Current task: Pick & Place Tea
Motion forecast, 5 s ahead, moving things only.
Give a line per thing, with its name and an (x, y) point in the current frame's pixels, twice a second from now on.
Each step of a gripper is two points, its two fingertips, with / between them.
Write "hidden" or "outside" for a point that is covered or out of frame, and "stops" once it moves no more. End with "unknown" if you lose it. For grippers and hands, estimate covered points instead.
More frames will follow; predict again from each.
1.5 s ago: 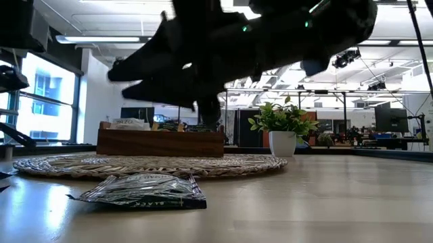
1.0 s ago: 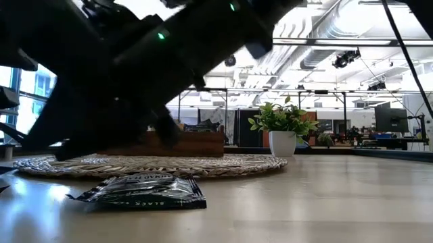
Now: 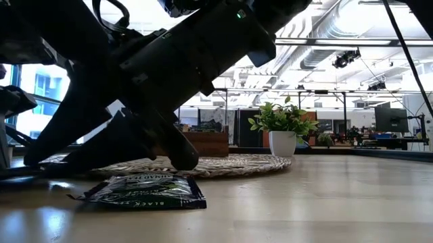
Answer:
dark foil tea packet: (22, 173) (99, 128) (176, 83) (203, 93) (203, 117) (206, 125) (206, 128) (206, 128) (206, 128) (206, 128) hidden
robot's left gripper: outside (17, 149)/(17, 149) (56, 53)/(56, 53) (58, 48)/(58, 48) (56, 49)/(56, 49) (55, 49)/(55, 49) (55, 48)/(55, 48) (56, 48)/(56, 48) (25, 54)/(25, 54) outside outside
robot's right gripper: (24, 167)/(48, 178) (32, 165)/(33, 166) (164, 76)/(164, 76) (224, 92)/(224, 92) (207, 112)/(207, 112) (209, 115)/(212, 115) (202, 88)/(209, 89) (189, 16)/(192, 27) (125, 69)/(135, 86) (81, 100)/(105, 120) (55, 114)/(87, 140)

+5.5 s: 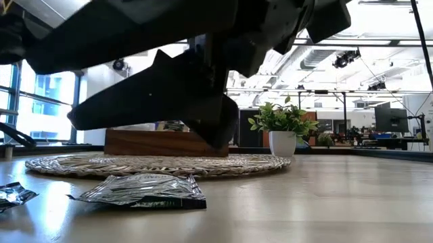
purple foil tea packet: (7, 197) (7, 197) (14, 199) (24, 201) (61, 202) (123, 196) (126, 199) (129, 202) (132, 204) (132, 204) (122, 202)
foil black tea packet: (142, 192) (142, 192) (142, 192) (145, 192) (198, 188) (240, 184) stops
robot's left gripper: outside outside outside outside outside (99, 186)/(51, 200) (127, 168)/(92, 179) (73, 86)/(41, 77) (52, 71)/(13, 57) (96, 176)/(76, 182) (104, 185)/(83, 189)
robot's right gripper: (32, 66)/(68, 118) (41, 59)/(75, 115) (56, 88)/(87, 127) (96, 137)/(121, 156) (100, 144)/(128, 168) (141, 182)/(167, 201) (146, 189)/(153, 195) (145, 171)/(146, 171) (208, 163)/(209, 169) (230, 186)/(204, 164) (192, 224)/(175, 194)

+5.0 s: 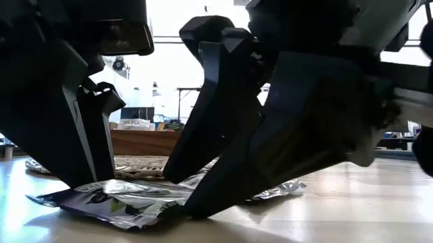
purple foil tea packet: (122, 202) (124, 199) (169, 142) (222, 97) (219, 116) (193, 138) (173, 157) stops
robot's left gripper: (104, 185)/(83, 189) (99, 188)/(73, 191) (111, 171)/(95, 169) (114, 104)/(105, 92) (112, 43)/(111, 33) (98, 48)/(101, 44) (97, 49)/(101, 45) (92, 38)/(96, 31) (94, 97)/(97, 86) (127, 132)/(131, 125) (136, 148)/(140, 142)
robot's right gripper: (192, 224)/(175, 194) (175, 211)/(168, 199) (219, 137)/(218, 136) (243, 93)/(243, 92) (240, 108)/(240, 108) (213, 115)/(213, 115) (208, 108)/(208, 108) (225, 66)/(225, 65) (200, 78)/(201, 78) (185, 106)/(190, 111) (192, 152)/(201, 158)

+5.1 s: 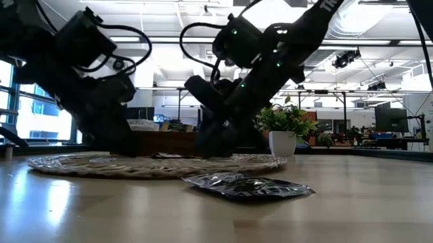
purple foil tea packet: (173, 157) (176, 156) (179, 155) (197, 141) (215, 126) (220, 123) (219, 126) (219, 127) (220, 127) stops
foil black tea packet: (248, 186) (248, 186) (248, 186) (248, 186) (248, 186) (248, 186) (248, 186) (248, 186) (257, 188) (270, 190) (294, 200)
round woven placemat: (158, 165) (177, 164) (177, 164) (177, 164) (177, 164) (177, 164) (177, 164) (178, 164) stops
wooden tea box: (170, 142) (184, 142) (185, 142) (185, 142) (185, 142) (185, 142) (185, 142) (185, 142) (186, 142) (187, 142) (190, 142)
robot's left gripper: (136, 154)/(141, 150) (154, 156)/(159, 153) stops
robot's right gripper: (193, 154)/(202, 159) (193, 152)/(202, 157) (200, 155)/(200, 155) (214, 127)/(215, 127) (231, 104)/(231, 103) (227, 105)/(227, 104) (217, 97)/(217, 94) (217, 67)/(212, 74) (263, 174)/(249, 173) (308, 220)/(284, 207) outside

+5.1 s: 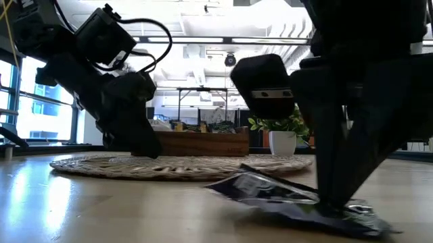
foil black tea packet: (299, 202) (268, 195) (268, 195) (268, 195) (271, 193) (277, 190) (299, 196) (290, 192) (289, 192) (291, 191) (296, 188)
robot's left gripper: (157, 156)/(160, 150) (166, 144)/(168, 134) (163, 118)/(161, 97) (153, 91)/(144, 76) (183, 173)/(183, 173) (216, 201)/(216, 201) (217, 201)/(217, 201) (218, 198)/(218, 198) (217, 198)/(217, 198) (218, 196)/(218, 196) (231, 191)/(231, 191)
robot's right gripper: outside (272, 142)/(272, 142) (232, 84)/(228, 84) (328, 138)/(309, 141) (374, 196)/(340, 182) (311, 220)/(283, 194) (347, 202)/(328, 188) (304, 194)/(290, 182) (290, 98)/(276, 97) (313, 127)/(319, 138) (313, 195)/(329, 204)

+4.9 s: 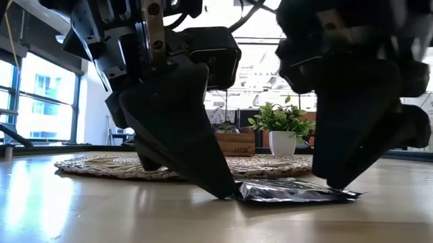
foil black tea packet: (292, 191) (311, 178) (290, 190) (261, 98) (242, 92) (238, 116) (226, 117) (230, 123) stops
robot's left gripper: (228, 192)/(228, 192) (260, 164)/(260, 164) (239, 183)/(239, 183) (234, 188)/(234, 188) (176, 90)/(176, 90) (118, 61)/(118, 61) (107, 60)/(107, 60) (106, 61)/(106, 61) (94, 62)/(94, 62) outside outside
robot's right gripper: (317, 195)/(330, 203) (300, 191)/(315, 201) (296, 193)/(296, 194) (279, 94)/(279, 93) (245, 80)/(245, 80) (237, 103)/(237, 103) (224, 105)/(224, 105) (230, 113)/(228, 112) (229, 106)/(226, 96) (193, 87)/(191, 85) (192, 78)/(188, 76)

